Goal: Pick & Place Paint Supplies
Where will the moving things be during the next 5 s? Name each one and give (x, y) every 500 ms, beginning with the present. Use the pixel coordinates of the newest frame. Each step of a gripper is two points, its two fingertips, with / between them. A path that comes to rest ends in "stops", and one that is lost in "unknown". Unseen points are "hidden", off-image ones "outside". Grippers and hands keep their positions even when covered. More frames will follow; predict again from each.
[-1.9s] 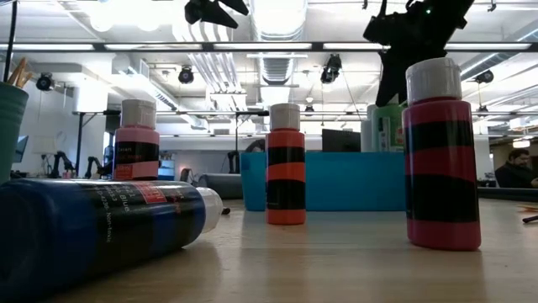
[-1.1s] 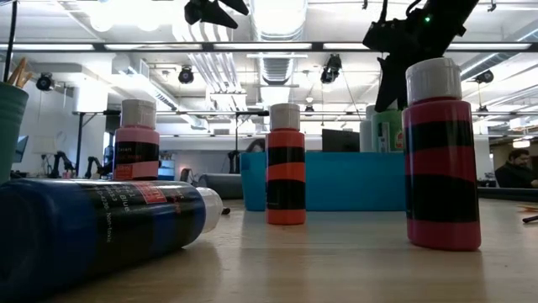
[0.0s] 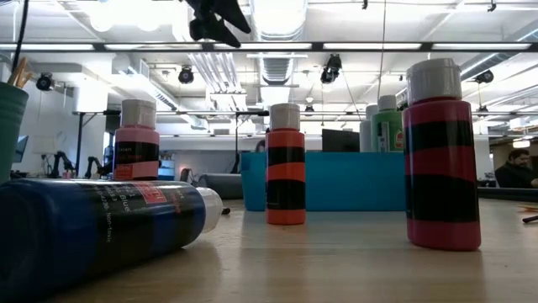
dark gray paint bottle: (230, 186) (230, 186) (230, 186) (230, 186) (230, 186) (230, 186) (228, 186) (229, 151) (282, 22) hidden hidden
robot's left gripper: (237, 44)/(246, 29) (251, 82)/(260, 70) (261, 114)/(273, 109) (224, 147)/(235, 148) (221, 173)/(232, 175) (222, 189)/(233, 191) (225, 195)/(232, 196) (233, 158)/(240, 157) (282, 35)/(283, 19) outside outside

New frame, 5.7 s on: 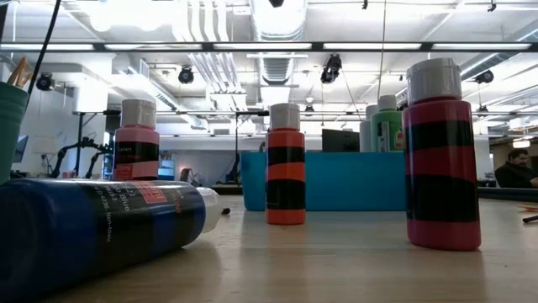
dark gray paint bottle: hidden hidden hidden (377, 7) (396, 67) (407, 110) (407, 130) (406, 138) (405, 144) (404, 148) (404, 148)
robot's right gripper: outside outside outside outside (379, 22)/(386, 27) (386, 55)/(393, 60) (388, 74)/(396, 79) (388, 99)/(396, 103) (385, 100)/(394, 105) (380, 90)/(392, 97) outside

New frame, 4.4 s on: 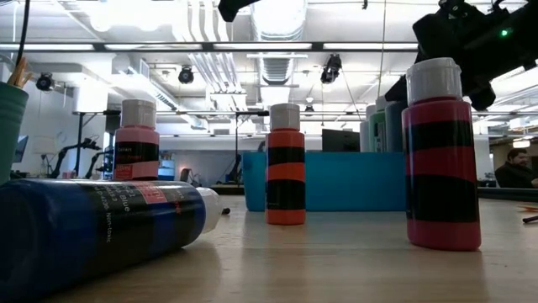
robot's right gripper: (382, 98)/(395, 104) (368, 4)/(378, 14) outside outside outside (346, 39)/(354, 49) (337, 99)/(347, 105) (329, 133)/(342, 138) (332, 150)/(346, 153) (337, 167)/(358, 169) (335, 175)/(356, 178)

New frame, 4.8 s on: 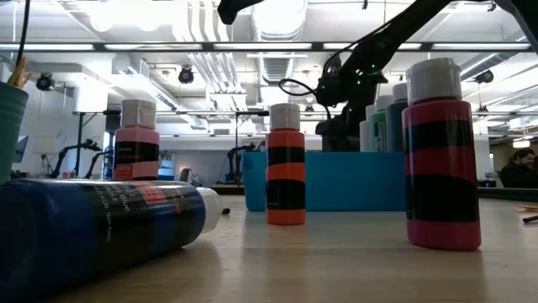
robot's right gripper: (336, 171)/(358, 173) (334, 184)/(353, 186) (340, 199)/(356, 199) (344, 197)/(352, 197) (342, 181)/(350, 182) (340, 95)/(346, 98) outside outside outside outside outside

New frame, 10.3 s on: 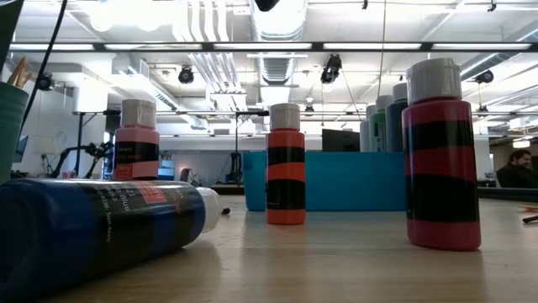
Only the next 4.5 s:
small orange paint bottle: hidden hidden hidden hidden hidden hidden hidden hidden (318, 23) (324, 76)
robot's right gripper: outside outside outside outside outside outside outside outside (324, 2)/(326, 11) (323, 61)/(323, 66)

